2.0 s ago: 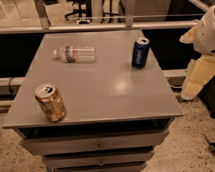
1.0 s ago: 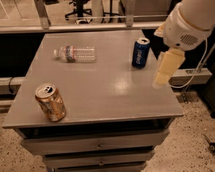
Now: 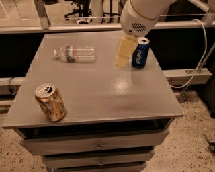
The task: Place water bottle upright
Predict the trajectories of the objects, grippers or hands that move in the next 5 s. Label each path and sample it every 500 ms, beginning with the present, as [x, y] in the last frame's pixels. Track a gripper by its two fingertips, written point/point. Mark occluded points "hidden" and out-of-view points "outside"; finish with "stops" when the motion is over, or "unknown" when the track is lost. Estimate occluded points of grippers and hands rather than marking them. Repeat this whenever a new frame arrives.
clear plastic water bottle: [76, 54] [76, 54] [76, 54] [76, 54] [76, 54] [76, 54] [76, 54] [76, 53] [76, 49] [77, 44] [74, 35]
robot gripper with yellow fingers: [118, 69]/[122, 24] [104, 64]/[109, 24] [87, 60]/[91, 28] [72, 62]/[76, 33] [66, 64]/[69, 38] [65, 67]/[68, 43] [68, 68]/[70, 46] [69, 61]/[70, 48] [69, 55]/[70, 44] [68, 50]/[71, 39] [63, 37]/[68, 28]

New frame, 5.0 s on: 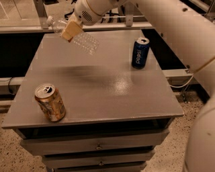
clear plastic water bottle: [74, 35] [73, 30] [77, 31] [82, 36] [88, 45] [92, 51] [94, 57] stops
robot gripper with yellow fingers: [63, 37]/[68, 28] [62, 30]/[70, 19] [66, 29]/[76, 18] [73, 35]/[82, 24] [79, 44]/[89, 33] [84, 50]/[94, 39] [87, 55]/[97, 45] [86, 63]/[103, 46] [86, 71]/[109, 47] [90, 74]/[113, 46] [103, 73]/[123, 42]

